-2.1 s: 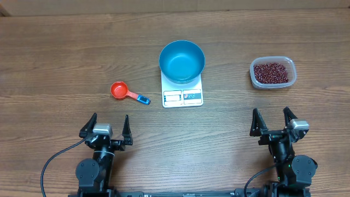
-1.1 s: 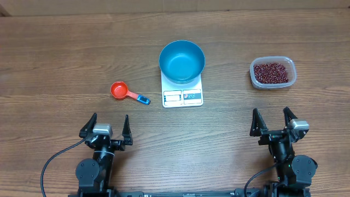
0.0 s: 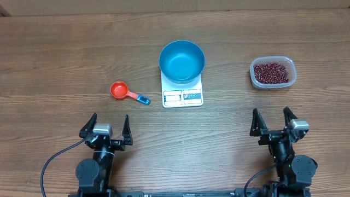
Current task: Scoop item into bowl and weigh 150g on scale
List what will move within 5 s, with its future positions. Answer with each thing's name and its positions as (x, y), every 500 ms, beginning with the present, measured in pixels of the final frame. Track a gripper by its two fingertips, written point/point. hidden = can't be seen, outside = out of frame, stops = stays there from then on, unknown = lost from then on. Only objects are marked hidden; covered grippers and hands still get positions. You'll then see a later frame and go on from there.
robot's left gripper: (98, 114)/(127, 116) (98, 114)/(127, 116) (98, 114)/(128, 116) (93, 114)/(125, 117) (79, 115)/(114, 115) (75, 87)/(110, 84) (96, 94)/(122, 84) (104, 99)/(120, 85) (115, 99)/(119, 94) (117, 93)/(118, 92) (118, 98)/(118, 98)

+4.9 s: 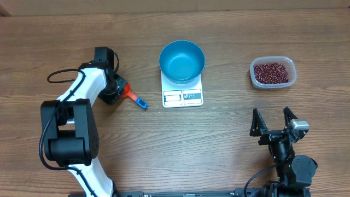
red scoop with blue handle tip: (129, 94) (122, 83) (114, 95) (120, 99) (126, 108) (126, 108) (126, 108) (126, 108) (129, 108) (141, 107) (151, 107)
robot's left gripper: (119, 96)/(119, 96) (109, 86)/(109, 86) (100, 100)/(100, 100) (108, 106)/(108, 105) (113, 116)/(113, 116) (113, 117)/(113, 117) (113, 117)/(113, 116) (113, 117)/(113, 116) (114, 117)/(114, 116) (122, 114)/(122, 114) (140, 114)/(140, 114)
robot's right gripper: (256, 110)/(284, 108) (256, 110)/(284, 108) (256, 110)/(284, 108) (256, 110)/(284, 108) (256, 110)/(284, 108) (256, 110)/(284, 108) (250, 112)/(264, 109) (248, 106)/(262, 108) (233, 102)/(242, 111) (225, 106)/(231, 113) (196, 115)/(206, 117)

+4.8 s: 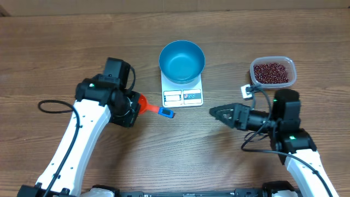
red scoop with blue handle tip: (148, 107) (155, 107) (166, 108) (173, 109) (175, 110) (176, 111) (176, 113) (179, 119) (202, 121) (225, 122) (225, 122)
robot's left gripper: (137, 114)/(137, 113) (145, 116)/(145, 115) (154, 114)/(154, 114) (159, 115)/(159, 115) (162, 117)/(162, 117) (162, 118)/(162, 117) (161, 121)/(162, 118) (157, 127)/(165, 112) (150, 131)/(164, 105) (156, 117)/(157, 117) (177, 98)/(177, 98)
robot's right gripper: (209, 113)/(216, 114) (183, 115)/(193, 118) (173, 114)/(180, 118) (173, 113)/(177, 116) (173, 113)/(176, 115) (174, 114)/(176, 115) (175, 115)/(175, 115) (178, 120)/(179, 120) (213, 119)/(213, 119) (224, 124)/(224, 124) (224, 124)/(224, 124)

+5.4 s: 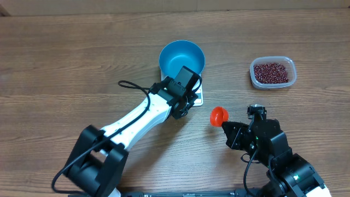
red scoop with blue handle tip: (225, 123) (225, 123) (225, 123) (225, 123) (225, 123) (225, 123) (225, 123) (226, 122) (229, 121) (232, 121) (234, 120)
robot's left gripper: (187, 103)/(187, 102) (189, 96)/(189, 96) (186, 94)/(187, 94) (186, 95)/(186, 94) (187, 94)/(187, 94) (186, 96)/(186, 96) (186, 96)/(186, 96) (182, 90)/(182, 90) (192, 98)/(192, 98) (186, 96)/(186, 96) (187, 96)/(187, 96)
robot's right gripper: (224, 124)/(224, 124) (224, 124)/(224, 124) (224, 124)/(224, 124) (224, 124)/(224, 124) (224, 124)/(224, 124) (224, 124)/(224, 124) (224, 124)/(224, 124) (225, 123)/(225, 123) (227, 123)/(227, 123) (231, 122)/(231, 122) (233, 121)/(233, 121)

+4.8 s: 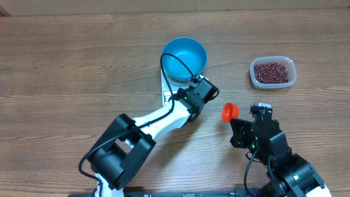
robot's left gripper: (187, 97)/(187, 97) (186, 93)/(186, 93) (187, 94)/(188, 94) (187, 95)/(187, 95) (188, 96)/(188, 96) (188, 96)/(188, 96) (186, 95)/(186, 95) (186, 95)/(186, 95) (183, 96)/(183, 96) (186, 94)/(186, 94) (183, 77)/(192, 80)
robot's right gripper: (233, 121)/(233, 121) (233, 121)/(233, 121) (233, 121)/(233, 121) (233, 121)/(233, 121) (233, 121)/(233, 121) (233, 121)/(233, 121) (233, 121)/(233, 121) (233, 121)/(233, 121) (233, 121)/(233, 121) (233, 120)/(233, 120) (226, 117)/(226, 117)

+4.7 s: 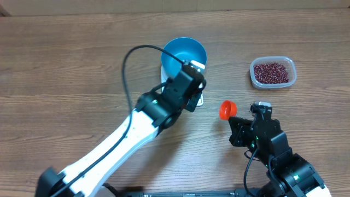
red scoop with blue handle tip: (232, 118) (228, 117) (224, 117) stops
robot's left gripper: (188, 86)/(188, 86) (179, 75)/(196, 82) (176, 66)/(197, 74) (164, 43)/(189, 50) (168, 40)/(194, 51) (183, 48)/(184, 48) (190, 54)/(190, 54) (187, 63)/(187, 63) (183, 64)/(183, 64) (182, 69)/(182, 69) (179, 72)/(180, 72)
robot's right gripper: (231, 119)/(231, 119) (224, 118)/(224, 118) (224, 119)/(224, 119) stops

